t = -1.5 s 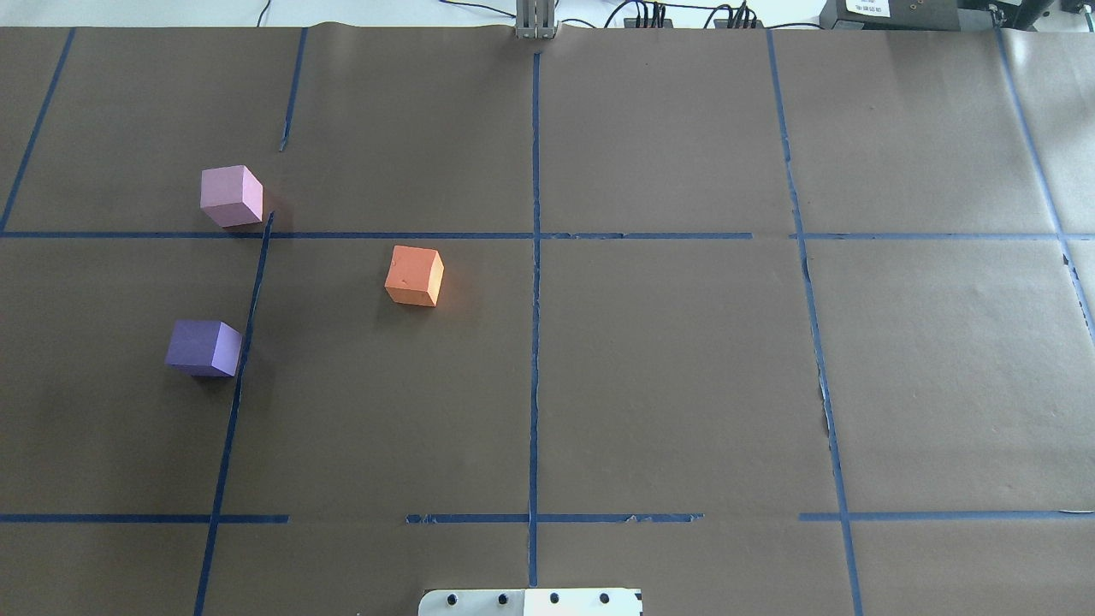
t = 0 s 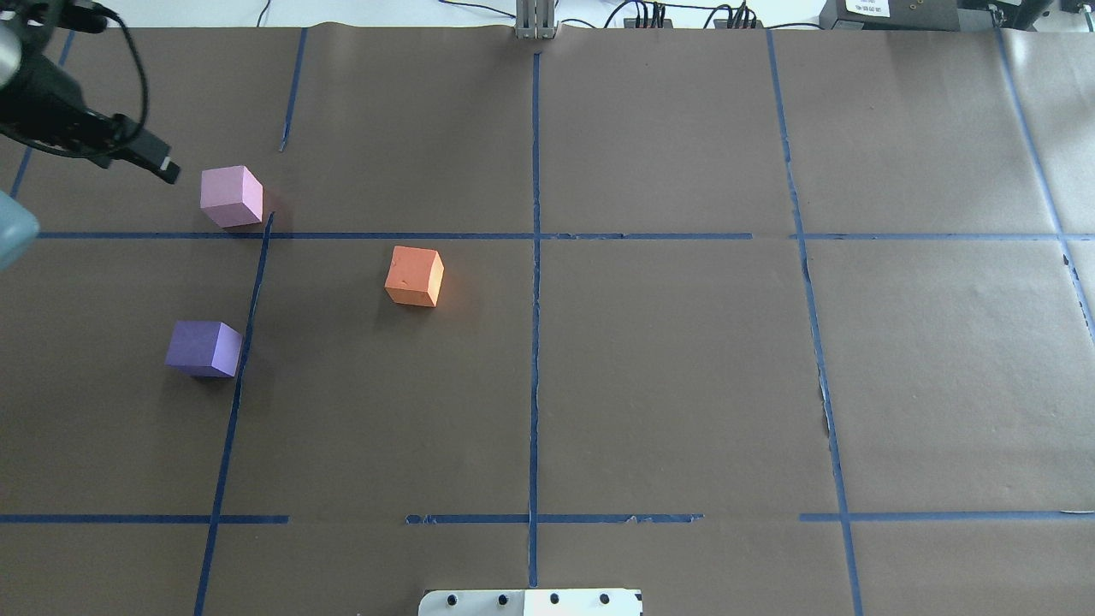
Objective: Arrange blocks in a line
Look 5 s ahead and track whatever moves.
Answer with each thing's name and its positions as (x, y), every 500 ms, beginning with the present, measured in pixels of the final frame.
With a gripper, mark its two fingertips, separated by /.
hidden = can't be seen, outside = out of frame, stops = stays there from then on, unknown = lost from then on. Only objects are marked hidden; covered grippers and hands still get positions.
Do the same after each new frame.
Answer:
orange block: (414, 275) (414, 275) (414, 275) (414, 275) (414, 275) (414, 275) (414, 275) (406, 274) (358, 267) (262, 254) (226, 260)
robot's left gripper: (115, 165)/(175, 180) (318, 225)/(381, 232) (363, 248)/(425, 253) (382, 278)/(443, 281) (388, 288)/(446, 291) (383, 278)/(442, 281) (381, 276)/(440, 279) (392, 282)/(440, 284) (324, 257)/(360, 256) (228, 253)/(264, 252) (210, 268)/(245, 270)

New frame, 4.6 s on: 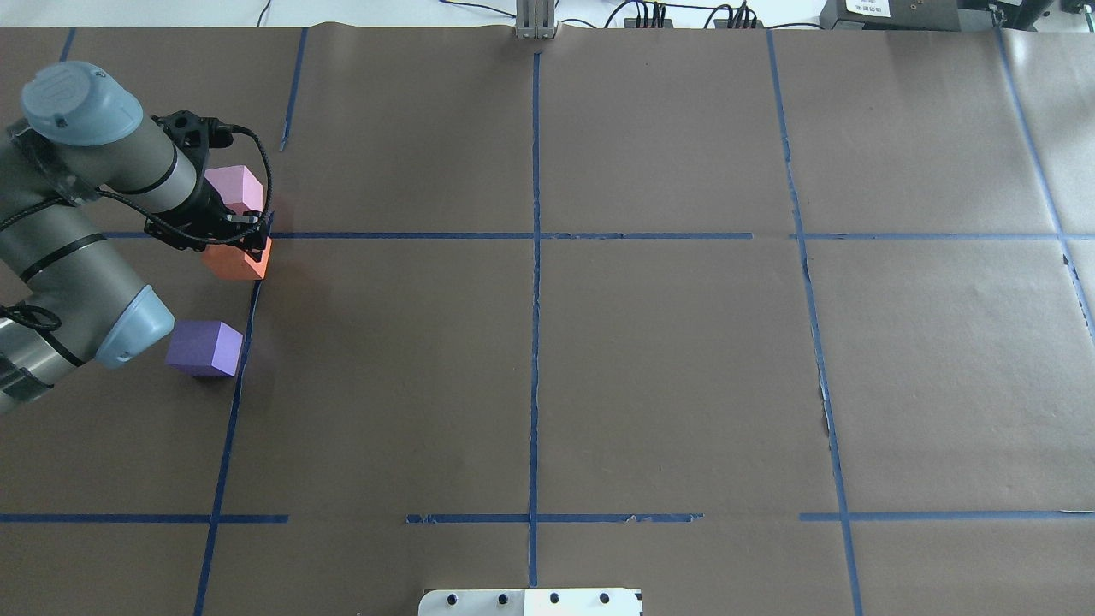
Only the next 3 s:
robot's left gripper: (222, 258)/(258, 259) (207, 270)/(242, 272) (186, 257)/(248, 260) (63, 185)/(132, 195) outside outside outside

